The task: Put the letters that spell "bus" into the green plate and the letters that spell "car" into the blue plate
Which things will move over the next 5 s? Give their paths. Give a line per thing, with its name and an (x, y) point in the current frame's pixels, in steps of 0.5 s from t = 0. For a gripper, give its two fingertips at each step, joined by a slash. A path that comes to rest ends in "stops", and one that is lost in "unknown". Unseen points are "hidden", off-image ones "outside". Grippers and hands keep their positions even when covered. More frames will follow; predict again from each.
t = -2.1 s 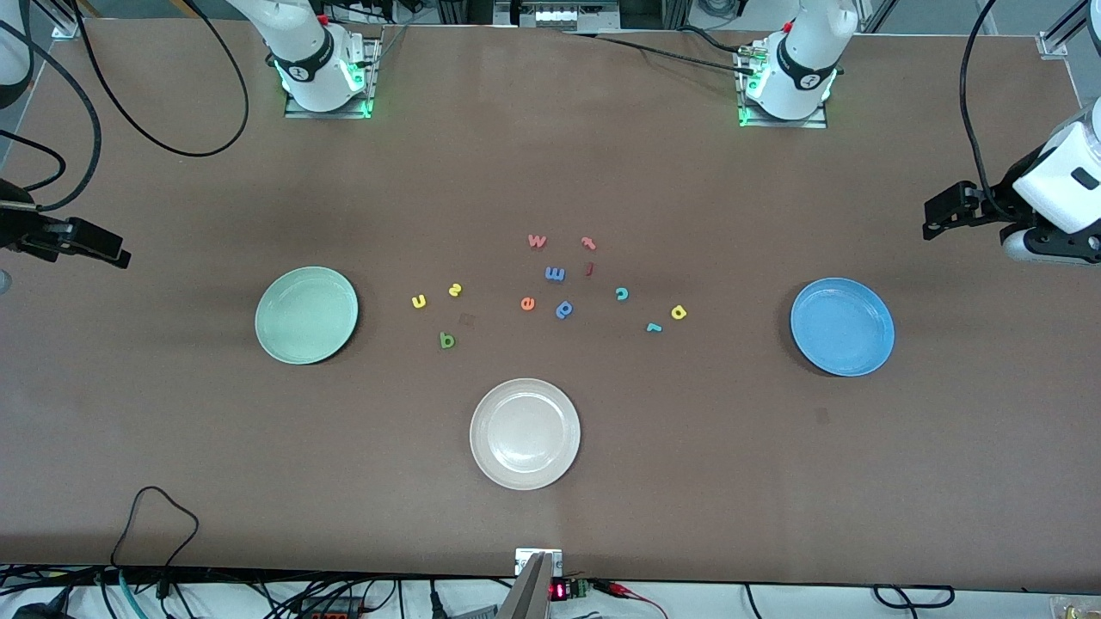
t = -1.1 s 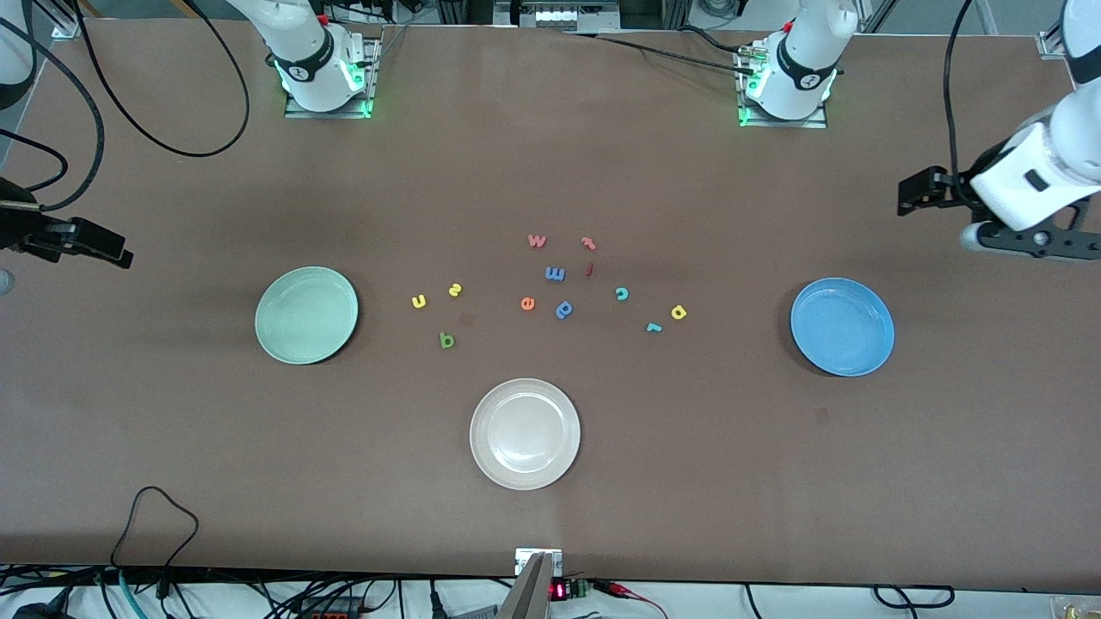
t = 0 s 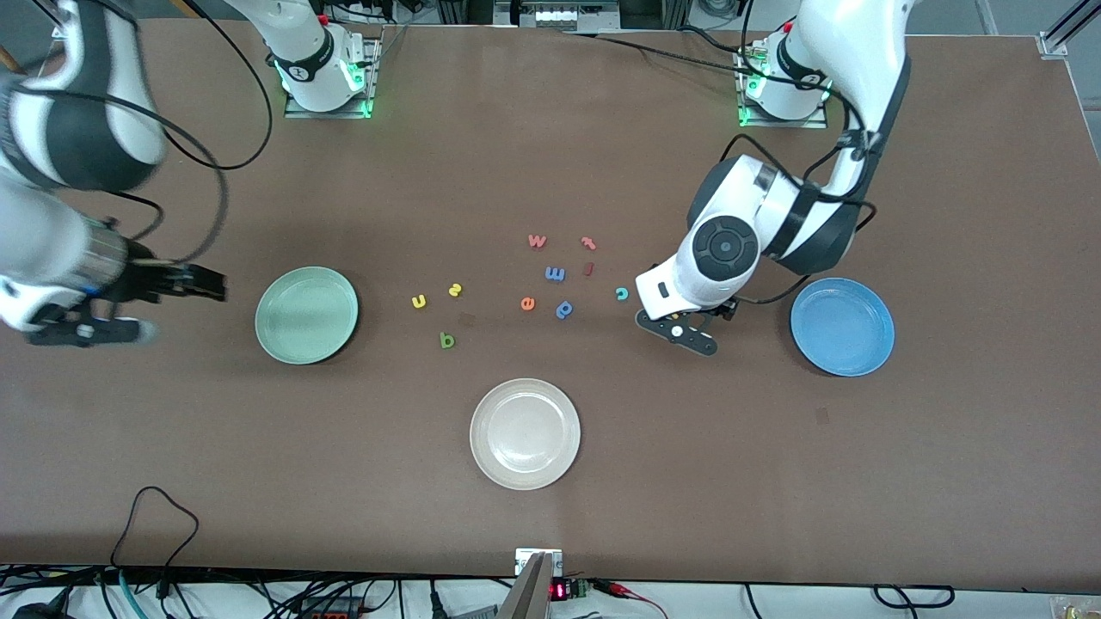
yellow letter a: hidden (678, 311) (678, 311) hidden hidden hidden hidden (824, 330) stops
robot's left gripper: (662, 290)/(708, 310) (659, 298)/(696, 323) (663, 300)/(688, 321) (670, 309)/(681, 320) (722, 309)/(733, 317) (824, 326)/(835, 333) (788, 306)/(824, 334) (678, 287)/(724, 303) (602, 285)/(645, 288) (608, 294)/(636, 295) (610, 296)/(628, 296)
robot's right gripper: (159, 297)/(219, 296) (302, 334)/(354, 325) (387, 318)/(432, 304) (396, 300)/(428, 289) (403, 304)/(431, 295) (406, 306)/(428, 298) (406, 305)/(428, 298) (413, 304)/(424, 300) (370, 316)/(382, 313) (284, 315)/(297, 314) (298, 309)/(313, 308)

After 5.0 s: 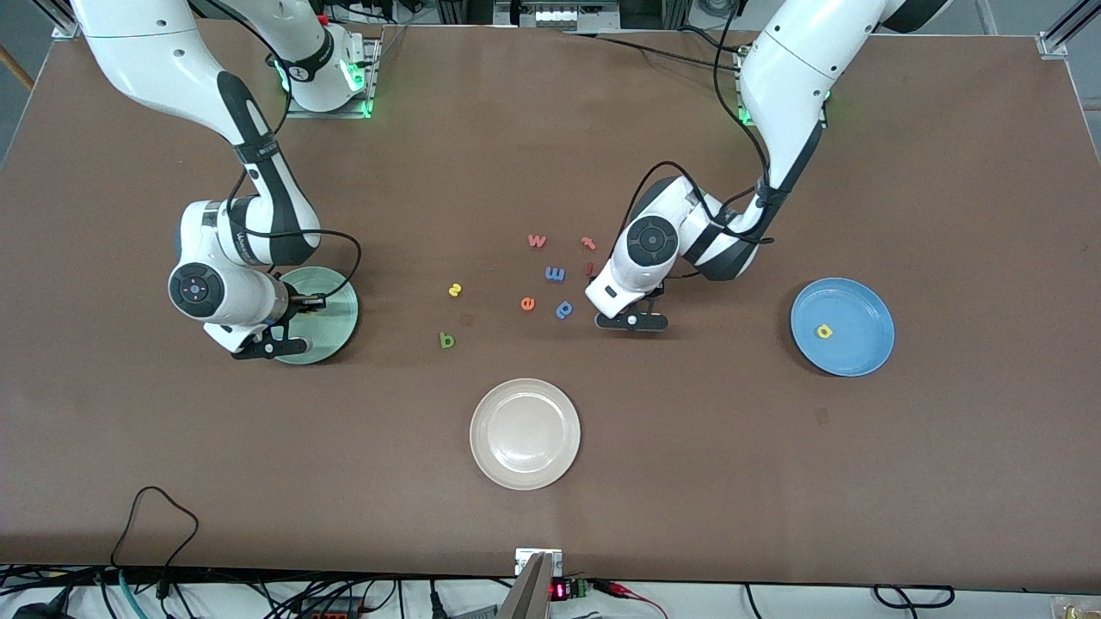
robot's left gripper: (609, 296)/(630, 296) (634, 298)/(644, 299) (769, 323)/(781, 325) (835, 317)/(848, 320) (800, 317)/(844, 332) (669, 324)/(711, 348) (646, 322)/(675, 338) (641, 319)/(664, 333) (649, 325)/(661, 331) (716, 327)/(729, 333) (816, 314)/(829, 320)
robot's right gripper: (299, 309)/(313, 308) (302, 313)/(347, 306) (390, 293)/(410, 290) (420, 292)/(441, 290) (436, 294)/(456, 293) (442, 293)/(463, 292) (446, 292)/(462, 292) (451, 290)/(463, 290) (401, 304)/(414, 304) (345, 305)/(358, 305) (327, 309)/(339, 308)

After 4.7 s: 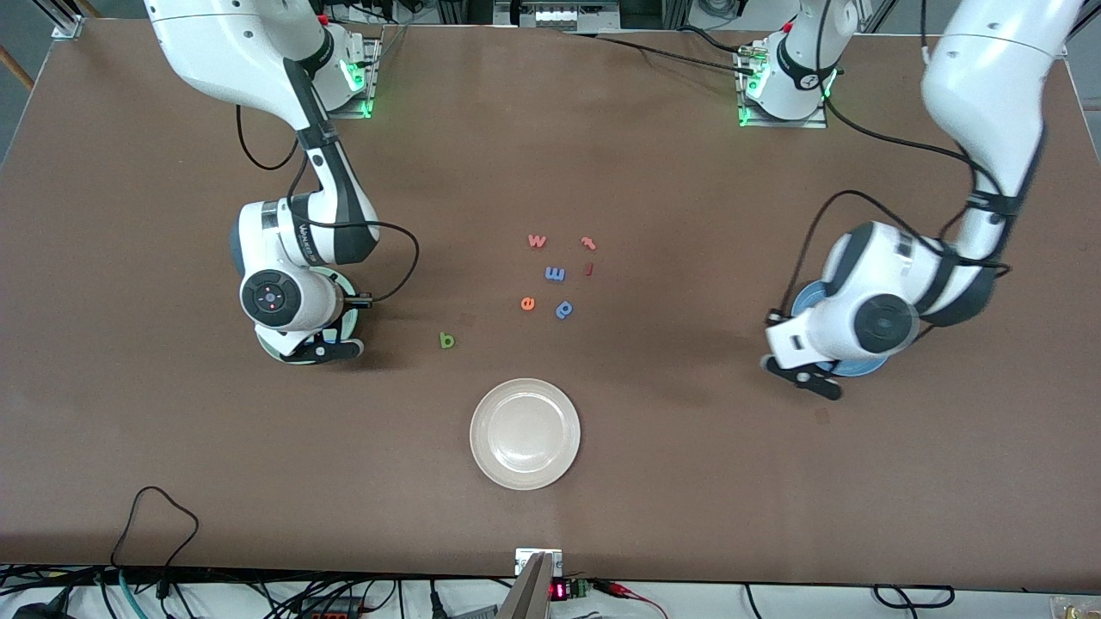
robot's left gripper: (783, 330)/(797, 336) (815, 299)/(831, 306) (819, 286)/(864, 305) (849, 249)/(910, 274) (874, 246)/(941, 264) (885, 268)/(955, 274) (888, 242)/(956, 246) (881, 240)/(949, 245) stops
robot's right gripper: (337, 305)/(349, 304) (329, 311)/(341, 310) (316, 324)/(355, 322) (370, 336)/(405, 334) (431, 337)/(463, 334) (430, 341)/(459, 339) (433, 345)/(458, 342) (438, 346)/(454, 344) (442, 343)/(455, 342) (377, 318)/(391, 317) (316, 308)/(330, 306)

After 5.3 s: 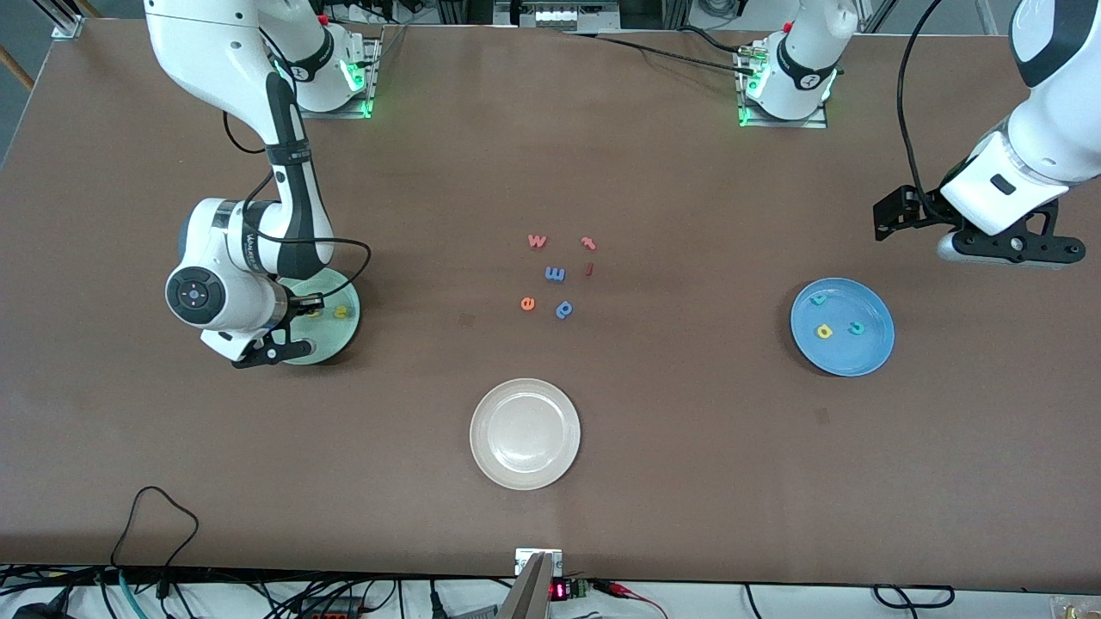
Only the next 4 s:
robot's right gripper: (294, 313)/(308, 310) (269, 317)/(283, 314) (274, 318)/(288, 315) (277, 328)/(305, 324) (267, 313)/(319, 314) (158, 295)/(225, 301) outside/(37, 230) (24, 218)/(92, 224) (51, 176)/(116, 180)

